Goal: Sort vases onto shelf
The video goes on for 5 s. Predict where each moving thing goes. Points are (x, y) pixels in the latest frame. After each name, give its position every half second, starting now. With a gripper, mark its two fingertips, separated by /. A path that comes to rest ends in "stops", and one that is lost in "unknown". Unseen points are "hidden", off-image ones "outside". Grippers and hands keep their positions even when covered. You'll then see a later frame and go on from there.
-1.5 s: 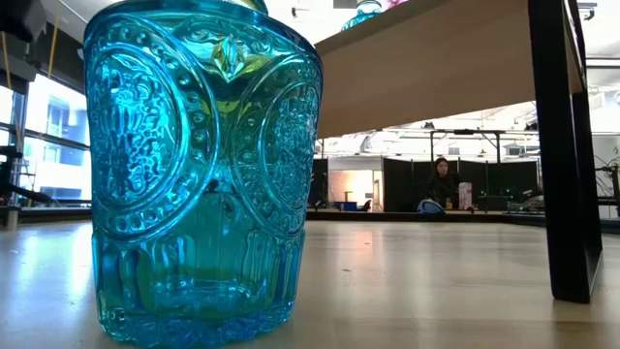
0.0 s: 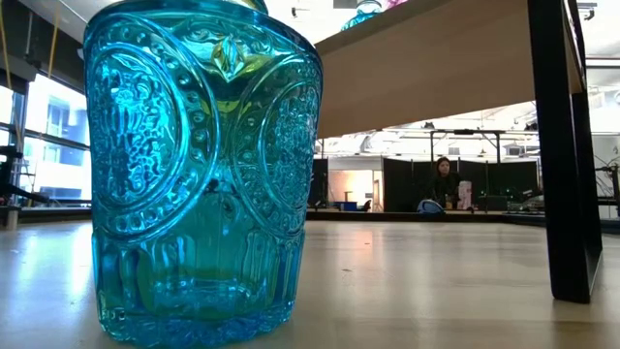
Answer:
blue starburst glass vase: hidden (289, 12) (293, 13) (299, 14) (304, 14) (308, 14) (297, 14) (293, 14) (296, 14) (301, 14) (308, 14)

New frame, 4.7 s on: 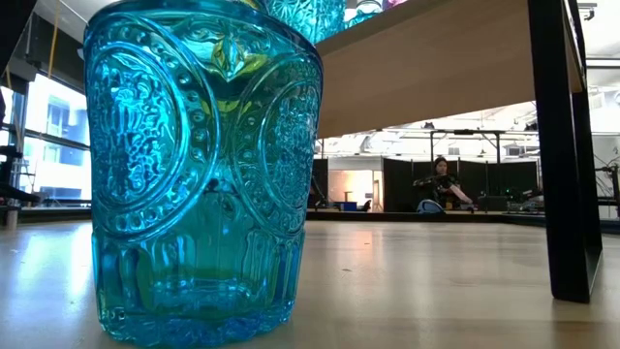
blue starburst glass vase: (303, 14) (309, 14) (310, 14) (310, 14) (311, 14) (322, 14) (329, 14) stops

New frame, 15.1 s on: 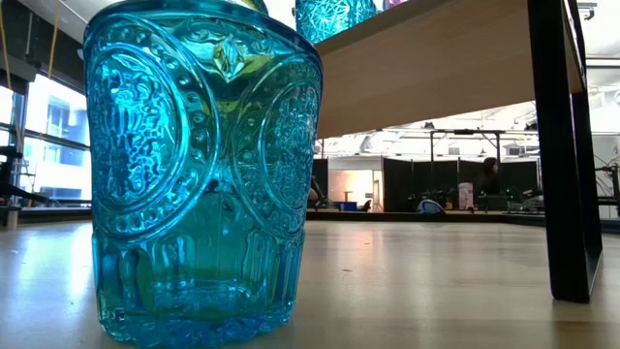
blue medallion glass vase: (203, 169) (204, 169) (196, 168) (175, 167) (151, 168) (119, 170) (96, 172) (86, 172) stops
black robot gripper: outside outside (170, 0)/(259, 33) (147, 9)/(243, 59) (122, 28)/(224, 75) (87, 40)/(186, 86) (64, 49)/(161, 91) outside outside outside outside

